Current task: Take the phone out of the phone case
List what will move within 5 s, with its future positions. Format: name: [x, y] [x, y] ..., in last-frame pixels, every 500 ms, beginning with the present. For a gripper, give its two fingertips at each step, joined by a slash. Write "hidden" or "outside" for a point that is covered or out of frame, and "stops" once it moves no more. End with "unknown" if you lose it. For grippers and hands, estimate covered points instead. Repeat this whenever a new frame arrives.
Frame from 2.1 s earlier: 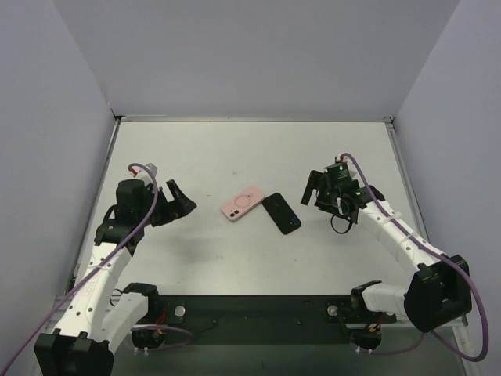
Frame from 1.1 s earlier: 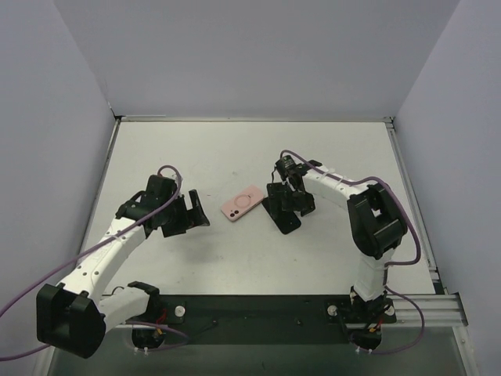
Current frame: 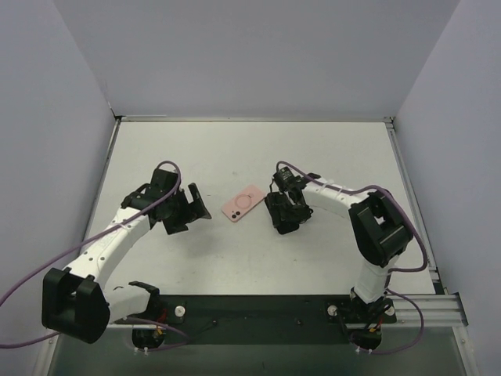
blue phone with black screen: [282, 213] [279, 224] [276, 234] [273, 235] [267, 237] [253, 238] [238, 236] [254, 227] [280, 212] [282, 198] [272, 189]
black phone case: [282, 213] [279, 224] [276, 234] [273, 235] [267, 237] [253, 238] [238, 236] [254, 227] [280, 212] [282, 198] [272, 189]
robot's left gripper: [188, 228]/[209, 216] [210, 230]/[228, 217] [253, 235]/[267, 222] [269, 231]/[274, 225] [263, 228]/[265, 227] [247, 235]/[250, 234] [245, 237]/[247, 235] [246, 233]/[248, 232] [263, 214]/[279, 203] [245, 193]/[259, 181] [258, 193]/[264, 182]
robot's right gripper: [277, 226]/[296, 222] [278, 234]/[296, 236] [272, 241]/[289, 244] [269, 245]/[287, 246] [262, 241]/[288, 238] [256, 245]/[273, 237] [253, 253]/[265, 246] [256, 250]/[259, 248] [283, 225]/[287, 224] [287, 207]/[290, 208] [273, 199]/[274, 201]

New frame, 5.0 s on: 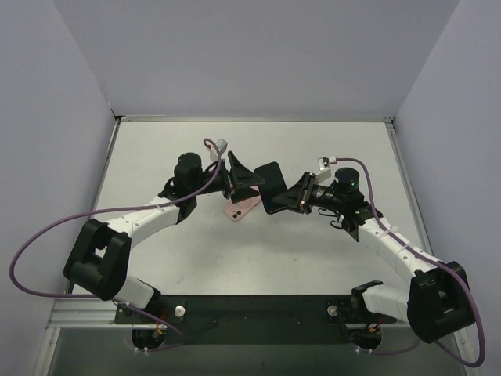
blue phone with black screen: [272, 188] [262, 185] [264, 192] [264, 192] [264, 192] [263, 191] [261, 175] [258, 146] [256, 134] [254, 127] [250, 119]
black phone case: [272, 188] [262, 185] [264, 192] [264, 192] [264, 192] [263, 191] [261, 175] [258, 146] [256, 134] [254, 127] [250, 119]
robot's left gripper: [258, 192]/[264, 181] [264, 188]/[267, 179] [263, 185]/[265, 178] [264, 179]/[264, 177] [263, 179]/[263, 177] [262, 179]/[262, 178] [257, 164]/[257, 163] [255, 133]/[254, 132] [252, 120]/[251, 119] [250, 114]/[249, 113] [244, 103]/[243, 102]
robot's right gripper: [273, 199]/[274, 201] [264, 195]/[264, 197] [264, 205]/[264, 206] [265, 207]/[273, 216] [278, 208]/[279, 212] [279, 204]/[279, 207] [276, 187]/[276, 189] [280, 151]/[278, 154] [282, 138]/[279, 141] [281, 133]/[278, 137] [278, 122]/[273, 125]

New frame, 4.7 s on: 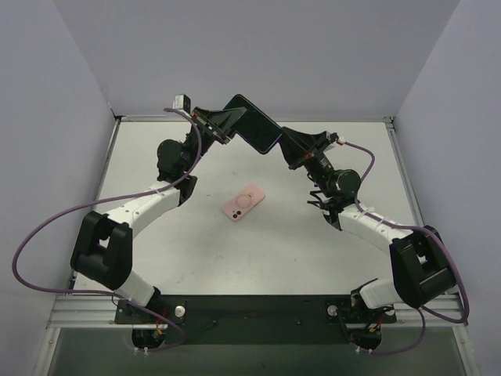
blue phone with black screen: [253, 124] [249, 116] [249, 115] [249, 116] [245, 113] [240, 111] [236, 108] [235, 112] [238, 122] [256, 157] [278, 187]
black phone case: [253, 124] [249, 116] [249, 115] [249, 116] [245, 113] [240, 111] [236, 108] [235, 112] [238, 122] [257, 158] [278, 188]
robot's left gripper: [248, 110]/[247, 108] [243, 100]/[242, 98] [242, 98]/[241, 97] [246, 98]/[244, 96] [244, 91]/[243, 89] [240, 85]/[238, 83] [239, 83]/[236, 81] [233, 88]/[230, 86] [237, 97]/[234, 94] [258, 140]/[257, 136] [291, 198]/[290, 182]
robot's right gripper: [280, 129]/[276, 132] [277, 120]/[272, 123] [275, 121]/[271, 123] [275, 126]/[271, 128] [272, 124]/[268, 126] [265, 124]/[261, 126] [262, 126]/[259, 128] [254, 124]/[254, 126] [238, 133]/[238, 134] [256, 168]/[257, 170] [281, 202]/[282, 205]

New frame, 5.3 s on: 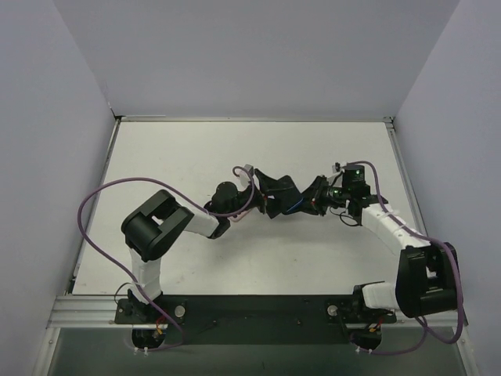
blue phone with black screen: [288, 195] [303, 205] [312, 214] [307, 212] [305, 211] [305, 211] [305, 211] [305, 211] [303, 211] [296, 206] [280, 181]
black phone case: [289, 196] [305, 206] [314, 214] [310, 212] [309, 211] [309, 211] [309, 211] [309, 211] [309, 211] [310, 210] [328, 200]
robot's left gripper: [292, 203]/[293, 186] [293, 208]/[294, 196] [296, 209]/[308, 200] [286, 224]/[301, 215] [289, 220]/[302, 211] [292, 211]/[307, 202] [296, 212]/[311, 205] [298, 210]/[308, 207] [297, 209]/[303, 208] [297, 209]/[298, 209] [268, 170]/[269, 169]
robot's right gripper: [290, 203]/[291, 205] [314, 209]/[317, 210] [314, 225]/[317, 226] [309, 224]/[312, 225] [308, 224]/[312, 225] [308, 224]/[311, 225] [308, 224]/[311, 225] [308, 224]/[311, 224] [307, 224]/[311, 224] [308, 224]/[311, 224] [322, 206]/[325, 208]

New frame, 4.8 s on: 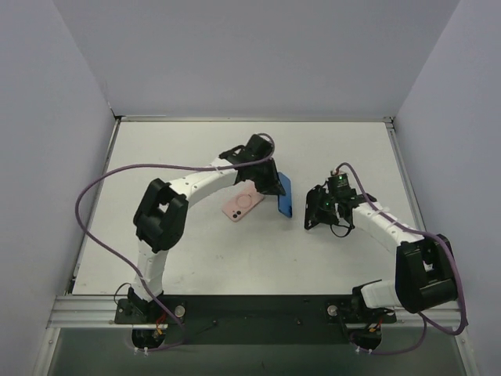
blue phone with black screen: [285, 195] [273, 161] [279, 159] [282, 168] stops
black phone case: [312, 208] [351, 188] [351, 196] stops
phone in pink case: [243, 203] [243, 203] [243, 203] [243, 203] [243, 203] [243, 203] [243, 203] [242, 203] [240, 202] [255, 212] [265, 213]
robot's left gripper: [282, 193]/[283, 193] [268, 158]/[269, 158] [276, 158]/[277, 157] [277, 169]/[287, 161] [260, 172]/[279, 167] [252, 182]/[272, 194] [238, 189]/[257, 202] [234, 194]/[253, 205] [233, 195]/[251, 205] [245, 210]/[264, 208] [264, 214]/[280, 205]
robot's right gripper: [312, 218]/[315, 219] [341, 189]/[349, 200] [350, 194]/[366, 218] [330, 206]/[354, 225] [311, 207]/[337, 221] [303, 208]/[330, 220] [302, 208]/[329, 219] [302, 208]/[329, 219] [301, 208]/[328, 219] [296, 203]/[321, 214] [268, 215]/[289, 223]

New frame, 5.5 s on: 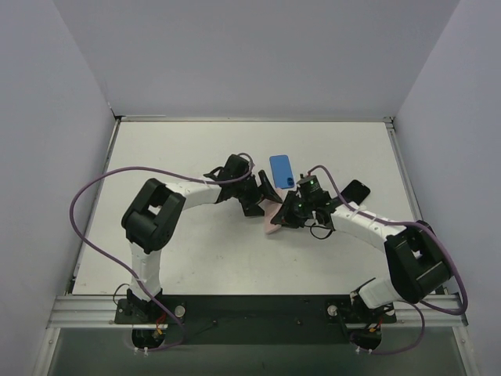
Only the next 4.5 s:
phone in pink case: [273, 211] [275, 190] [264, 181] [258, 183] [256, 185] [255, 185] [251, 187] hidden hidden [268, 196]
robot's left gripper: [266, 213]/[281, 202] [262, 191]/[272, 179] [258, 188]/[262, 175] [261, 187]/[262, 177] [262, 184]/[262, 183] [254, 179]/[255, 177] [254, 183]/[256, 182] [247, 195]/[250, 194] [248, 197]/[251, 196] [249, 204]/[269, 192]
robot's right gripper: [273, 221]/[275, 222] [278, 202]/[280, 204] [265, 188]/[265, 191] [259, 192]/[258, 195] [260, 199]/[260, 201] [267, 208]/[285, 209] [253, 221]/[275, 211] [248, 208]/[268, 200] [253, 207]/[257, 206] [271, 207]/[275, 206]

